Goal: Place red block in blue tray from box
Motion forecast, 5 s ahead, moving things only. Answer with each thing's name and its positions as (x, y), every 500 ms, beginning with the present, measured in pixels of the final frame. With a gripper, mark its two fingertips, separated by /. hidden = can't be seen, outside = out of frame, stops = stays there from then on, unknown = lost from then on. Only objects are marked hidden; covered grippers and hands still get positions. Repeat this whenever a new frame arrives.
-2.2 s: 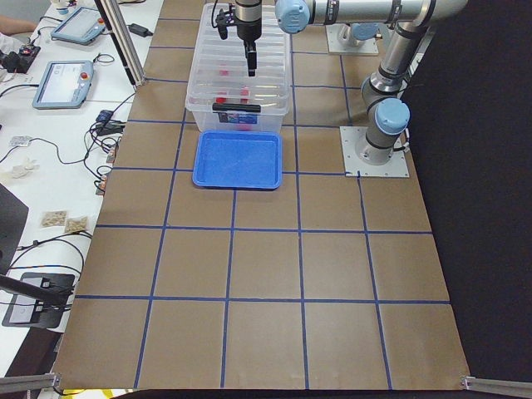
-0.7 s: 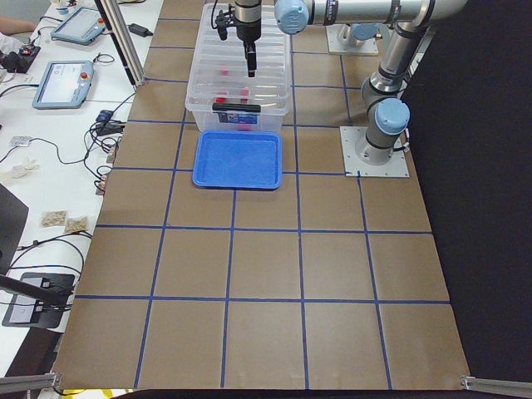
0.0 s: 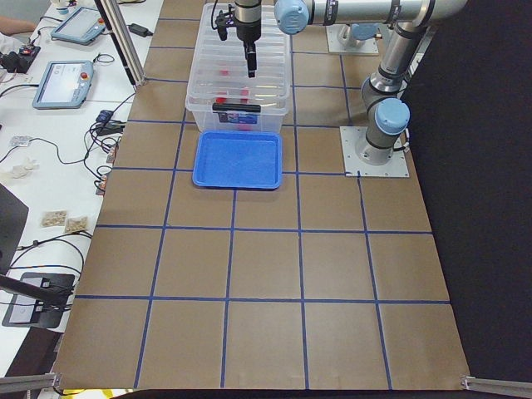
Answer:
clear plastic box lid: (242, 52) (242, 51) (242, 50) (242, 49) (242, 48) (242, 44) (242, 39) (243, 33) (244, 28) (244, 22) (245, 19)
robot's right gripper: outside (248, 4)/outside (249, 9)/outside (250, 13)/(252, 1) (249, 11)/outside (249, 9)/outside (250, 4)/outside outside outside outside outside

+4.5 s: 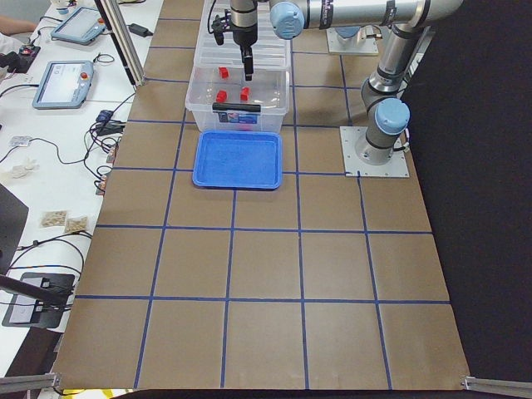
robot's left gripper: (249, 81)/(246, 65) (245, 82)/(243, 66) (244, 86)/(242, 71) (248, 95)/(246, 84) (249, 106)/(247, 95) (247, 112)/(245, 101) (247, 116)/(245, 105) (247, 118)/(245, 108) (247, 120)/(245, 110) (247, 121)/(245, 113) (242, 115)/(241, 110)

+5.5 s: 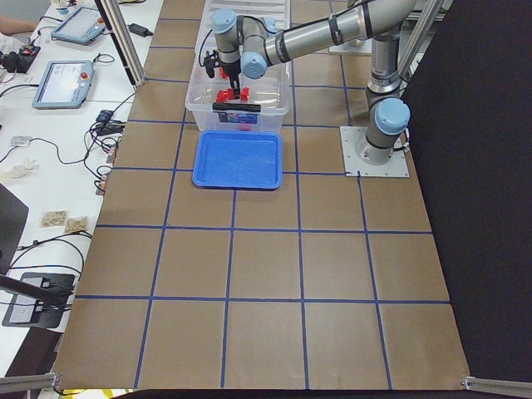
red block: (232, 94) (230, 69) (229, 96) (228, 130) (228, 148) (229, 156) (235, 161) stops
robot's left gripper: (238, 98)/(237, 94) (238, 72)/(237, 67) (236, 104)/(235, 99) (239, 140)/(239, 135) (237, 153)/(237, 147) (238, 160)/(238, 155) (243, 164)/(243, 159) (243, 168)/(244, 156) (229, 156)/(230, 137) (225, 121)/(227, 102) (234, 91)/(235, 73)

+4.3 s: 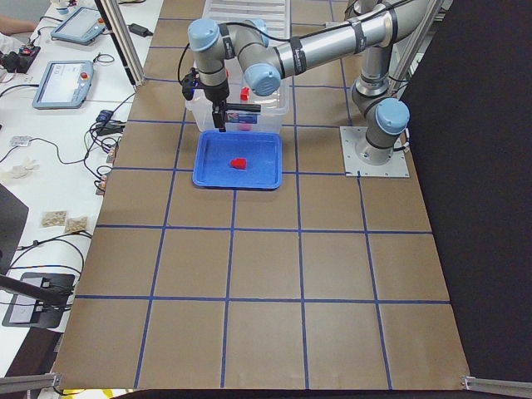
robot's left gripper: (224, 134)/(226, 115) (231, 97)/(233, 79) (239, 82)/(241, 65) (244, 76)/(247, 60) stops

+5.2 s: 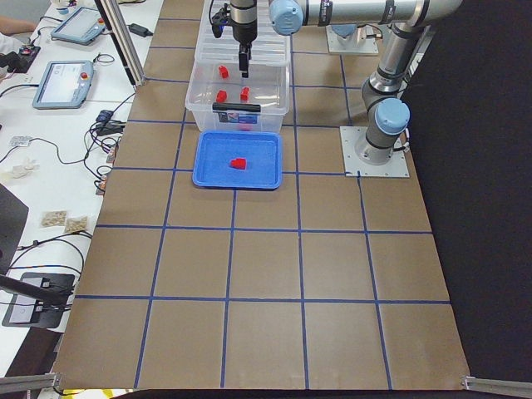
clear plastic box lid: (245, 19) (245, 23) (244, 27) (243, 33) (243, 40) (242, 46) (242, 49) (241, 50) stops
robot's right gripper: outside outside outside outside (249, 2)/outside (249, 7)/outside (248, 8)/outside (248, 9)/outside (246, 4)/outside outside outside

